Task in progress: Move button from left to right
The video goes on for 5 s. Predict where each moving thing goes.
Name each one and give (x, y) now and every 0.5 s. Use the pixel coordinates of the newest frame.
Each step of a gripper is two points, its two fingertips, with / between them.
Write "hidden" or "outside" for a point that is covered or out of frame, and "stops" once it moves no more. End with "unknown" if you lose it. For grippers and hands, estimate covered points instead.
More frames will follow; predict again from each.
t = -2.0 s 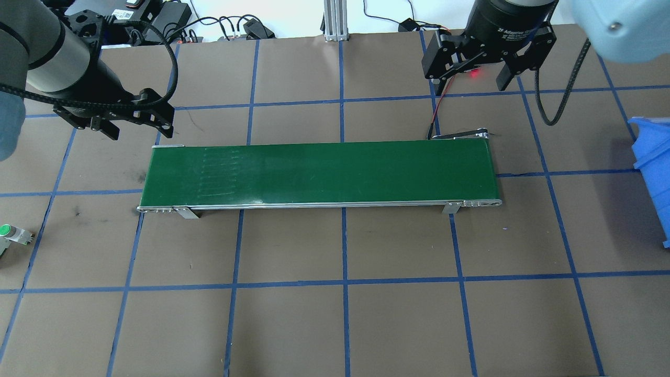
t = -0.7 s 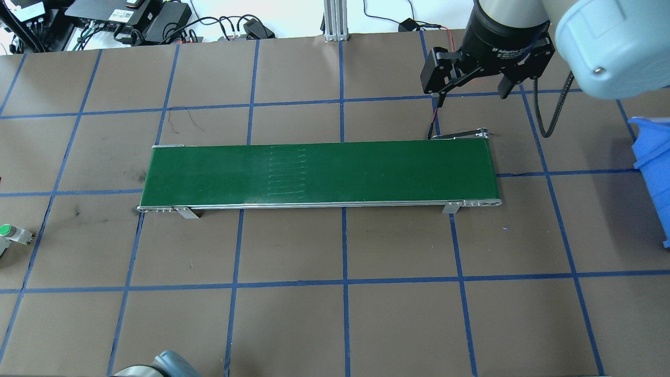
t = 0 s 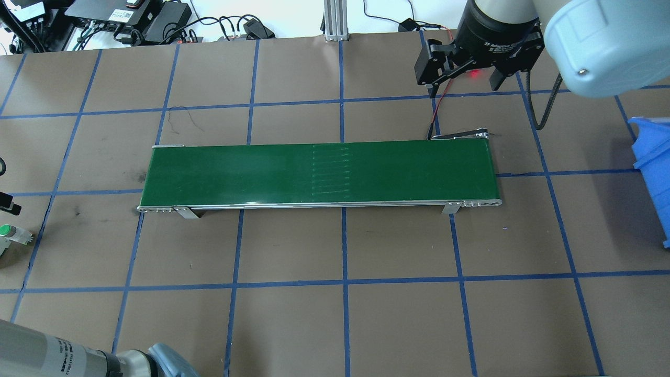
green push button with white body: (16, 234) (16, 234) (16, 234) (16, 234) (16, 234) (15, 231) (20, 207) (92, 163) (132, 159) (143, 165) (145, 169)
robot's left gripper: outside/(13, 210) outside/(25, 212) outside/(26, 219) (1, 220)/(24, 229) (17, 232)/(17, 232) (13, 229)/(13, 229) (15, 202)/(15, 202) (91, 158)/(91, 158) (134, 154)/(134, 154) (143, 162)/(143, 162) (143, 166)/(148, 165)

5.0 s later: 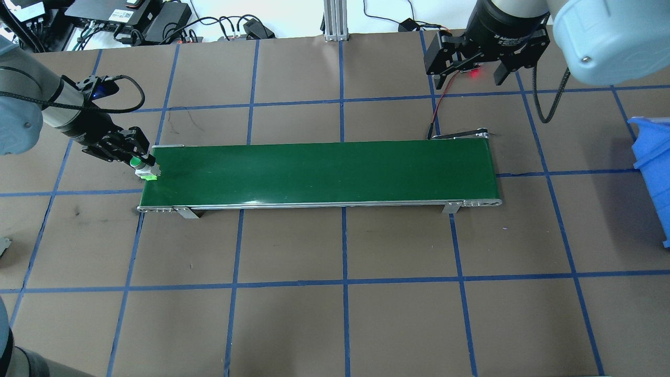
green push button with white body: (146, 169) (148, 170) (179, 158) (209, 157) (238, 157) (268, 156) (298, 155) (329, 154) (359, 153) (391, 153) (414, 152)
robot's left gripper: (142, 166)/(149, 165) (127, 168)/(159, 160) (131, 163)/(166, 154) (106, 168)/(146, 159) (65, 179)/(106, 166) (59, 183)/(99, 169) stops
robot's right gripper: (439, 83)/(495, 80) (442, 82)/(498, 80) (442, 83)/(498, 81) (441, 84)/(497, 81) (416, 78)/(465, 79) (393, 97)/(433, 99) (380, 126)/(416, 130) (377, 133)/(414, 140) (378, 138)/(414, 146) (388, 149)/(400, 152) (410, 152)/(410, 152)

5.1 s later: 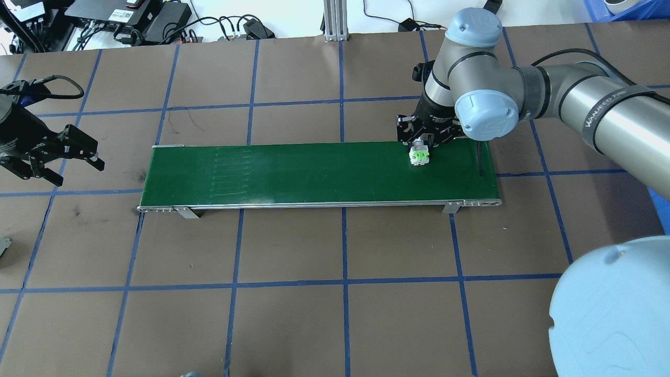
green push button with white body: (419, 152) (455, 120) (589, 88) hidden hidden hidden hidden hidden hidden hidden hidden
robot's left gripper: (61, 182)/(100, 168) (61, 182)/(100, 168) (58, 180)/(98, 165) (53, 177)/(95, 163) (38, 161)/(83, 148) (57, 150)/(103, 142) (89, 140)/(136, 138) (101, 137)/(149, 138) (117, 133)/(164, 134) (122, 133)/(169, 134) (114, 133)/(162, 136)
robot's right gripper: (416, 151)/(416, 151) (450, 117)/(450, 117) (588, 84)/(588, 84) outside outside outside outside outside (612, 105)/(669, 98) (482, 102)/(540, 98) (463, 93)/(517, 89)

